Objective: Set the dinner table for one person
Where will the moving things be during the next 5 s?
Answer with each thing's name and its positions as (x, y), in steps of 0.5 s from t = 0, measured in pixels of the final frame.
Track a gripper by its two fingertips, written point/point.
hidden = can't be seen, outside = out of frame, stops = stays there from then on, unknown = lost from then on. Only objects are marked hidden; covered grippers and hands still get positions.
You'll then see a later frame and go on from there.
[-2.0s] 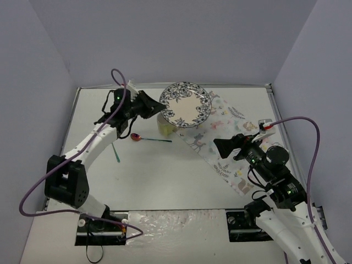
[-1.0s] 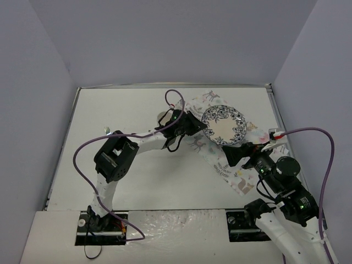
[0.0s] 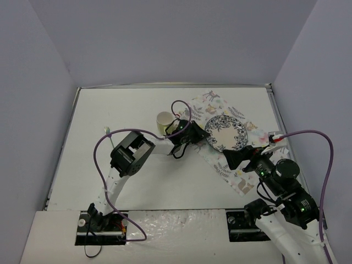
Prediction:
robot's left gripper: (209, 135)/(210, 134) (207, 136)/(214, 130) (204, 133)/(218, 126) (168, 117)/(188, 114) (104, 125)/(124, 119) (96, 138)/(115, 130) stops
robot's right gripper: (224, 150)/(242, 147) (223, 151)/(242, 149) (225, 151)/(243, 148) (217, 129)/(238, 128) (185, 120)/(205, 115) (153, 124)/(167, 115) (152, 123)/(160, 117) (154, 124)/(159, 120) (156, 122)/(158, 121) (184, 113)/(185, 113) (250, 128)/(252, 128)

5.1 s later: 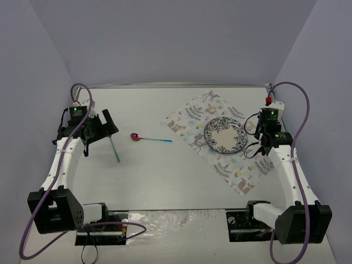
robot's left gripper: (100, 137)/(118, 130) (101, 137)/(120, 130) (101, 137)/(120, 131) (101, 137)/(120, 131) (101, 138)/(120, 132) (100, 138)/(120, 132) (102, 138)/(122, 132) (97, 140)/(117, 134) (102, 149)/(117, 141) (107, 151)/(116, 146) (109, 149)/(113, 147)
robot's right gripper: (263, 133)/(265, 133) (267, 133)/(269, 134) (271, 134)/(273, 134) (269, 135)/(271, 136) (270, 136)/(272, 136) (269, 137)/(271, 138) (267, 130)/(283, 133) (245, 110)/(267, 112) (225, 118)/(243, 118) (224, 122)/(242, 121) (224, 123)/(242, 121)

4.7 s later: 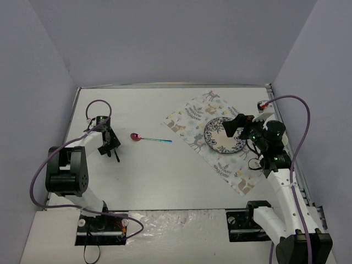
iridescent fork: (113, 144) (110, 144) (118, 127) (139, 111) (178, 108) (188, 113) (191, 115) stops
robot's left gripper: (107, 151)/(115, 147) (110, 148)/(112, 147) (109, 145)/(110, 144) (141, 107)/(142, 108) (176, 109)/(177, 110) (187, 115)/(187, 115) (189, 118)/(190, 118) (188, 118)/(191, 120) (178, 106)/(190, 112) (119, 94)/(140, 92) (83, 128)/(105, 121)
robot's right gripper: (224, 122)/(242, 121) (224, 123)/(242, 121) (224, 125)/(242, 123) (227, 128)/(245, 127) (226, 130)/(244, 130) (225, 136)/(243, 136) (224, 141)/(241, 140) (223, 142)/(241, 141) (221, 140)/(239, 140) (185, 137)/(200, 127) (153, 143)/(160, 130)

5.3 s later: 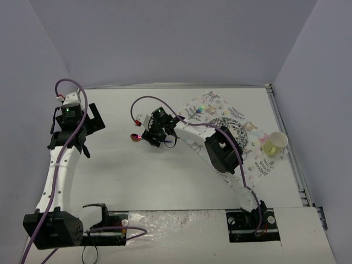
iridescent spoon: (151, 139) (151, 139) (158, 151) (178, 151) (225, 155) (243, 157) (246, 158) stops
robot's right gripper: (151, 143)/(155, 134) (146, 142)/(148, 137) (149, 148)/(149, 147) (178, 146)/(179, 145) (228, 149)/(229, 150) (248, 155)/(249, 156) (251, 160)/(252, 161) (250, 160)/(251, 161) (248, 159)/(249, 159) (246, 157)/(252, 161) (252, 130)/(267, 140)

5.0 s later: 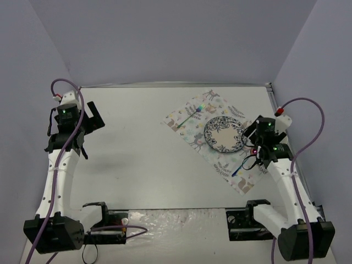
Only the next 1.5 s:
robot's left gripper: (79, 128)/(100, 120) (83, 133)/(105, 126) (75, 147)/(101, 143) (76, 154)/(101, 150)
robot's right gripper: (251, 132)/(264, 142) (275, 131)/(300, 143) (288, 152)/(316, 163) (292, 157)/(321, 168)

